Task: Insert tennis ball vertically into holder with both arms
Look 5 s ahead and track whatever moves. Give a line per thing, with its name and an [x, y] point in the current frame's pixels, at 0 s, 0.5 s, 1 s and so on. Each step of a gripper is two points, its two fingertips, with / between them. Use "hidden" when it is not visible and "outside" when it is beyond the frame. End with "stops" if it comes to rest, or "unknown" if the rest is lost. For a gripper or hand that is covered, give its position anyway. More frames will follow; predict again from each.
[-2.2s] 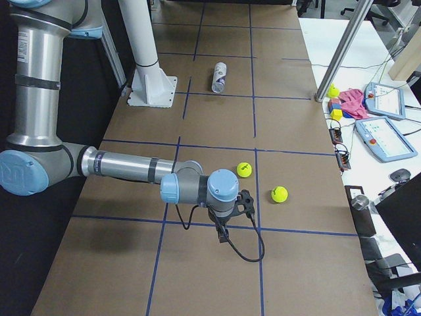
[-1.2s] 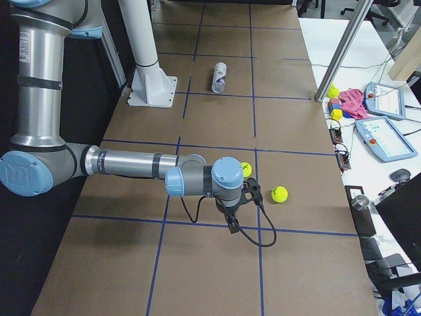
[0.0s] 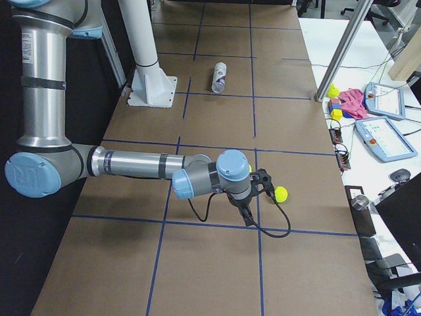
robot's left gripper: [262, 11]/[252, 15] [259, 32]/[247, 35] [246, 47]/[233, 48] [241, 53]/[227, 56] [235, 63]/[220, 66] [227, 71]/[213, 74] [225, 76]/[211, 79] [224, 80]/[211, 83] [226, 85]/[213, 88] stops

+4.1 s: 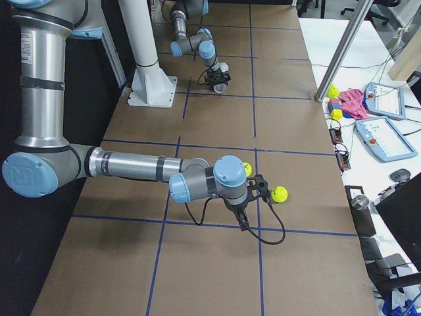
clear tennis ball can: [220, 78] [222, 76] [223, 73] [225, 71] [230, 67] [232, 64] [233, 62] [233, 67] [233, 75] [233, 80] [232, 80]
robot's left gripper: [226, 85]/[213, 89] [226, 86]/[214, 89] [227, 85]/[216, 88] [233, 75]/[221, 80] [238, 66]/[226, 72] [238, 54]/[225, 58] [241, 53]/[229, 57] [243, 64]/[232, 68] [242, 70]/[231, 73] [240, 72]/[230, 75] [240, 73]/[230, 76]

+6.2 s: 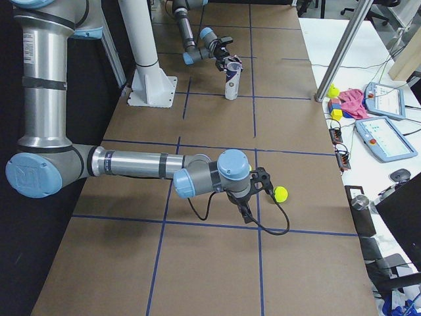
yellow tennis ball: [244, 170] [244, 170] [244, 170] [244, 170] [244, 170] [244, 170] [244, 169] [245, 159] [245, 139] [244, 103] [242, 81]
robot's right gripper: [238, 196]/[247, 218] [238, 169]/[246, 188] [241, 155]/[250, 171] [244, 157]/[253, 172] [241, 160]/[250, 174] [240, 164]/[249, 178] [241, 162]/[250, 176] [243, 157]/[250, 166] [249, 126]/[255, 136] [244, 88]/[248, 98] [237, 61]/[240, 70]

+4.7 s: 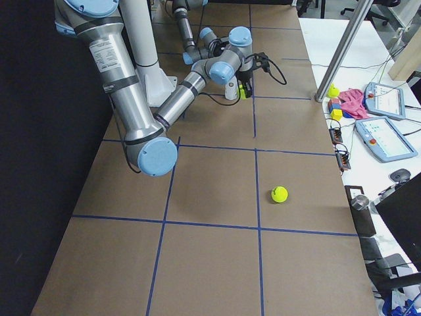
yellow tennis ball: [243, 92] [241, 76] [239, 60] [237, 54] [235, 55] [235, 56] [235, 58] [234, 67] [232, 79] [230, 90] [230, 94]
robot's right gripper: [242, 77]/[245, 87] [237, 55]/[239, 64] [238, 49]/[240, 58] [238, 51]/[239, 59] [237, 52]/[238, 60] [236, 52]/[238, 60] [236, 54]/[238, 62] [236, 55]/[238, 64] [235, 53]/[238, 64] [237, 52]/[240, 63] [246, 61]/[252, 72]

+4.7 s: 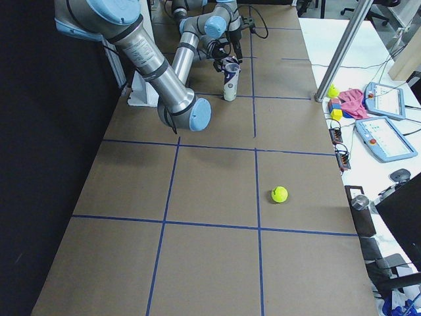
robot's right gripper: [239, 53]/[243, 64] [251, 68]/[258, 79] [259, 92]/[271, 103] [264, 124]/[279, 136] [269, 150]/[285, 163] [270, 165]/[286, 178] [274, 176]/[290, 189] [272, 183]/[288, 196] [271, 187]/[286, 200] stops

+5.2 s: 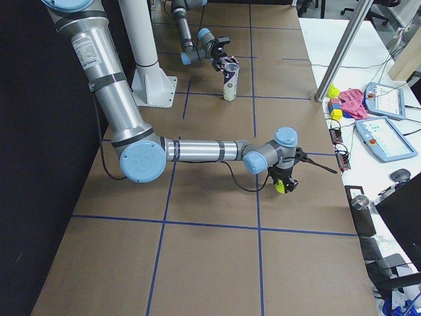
yellow tennis ball: [282, 186] [285, 153] [272, 121] [257, 88] [248, 77] [240, 68] [231, 59] [230, 70] [230, 86] stops
robot's right gripper: [275, 186]/[285, 194] [280, 155]/[288, 163] [269, 114]/[275, 123] [250, 83]/[254, 92] [232, 64]/[235, 72] [226, 59]/[228, 66] [226, 56]/[228, 64] [225, 53]/[229, 65] [225, 53]/[228, 64] [225, 53]/[229, 65] [229, 51]/[233, 63]

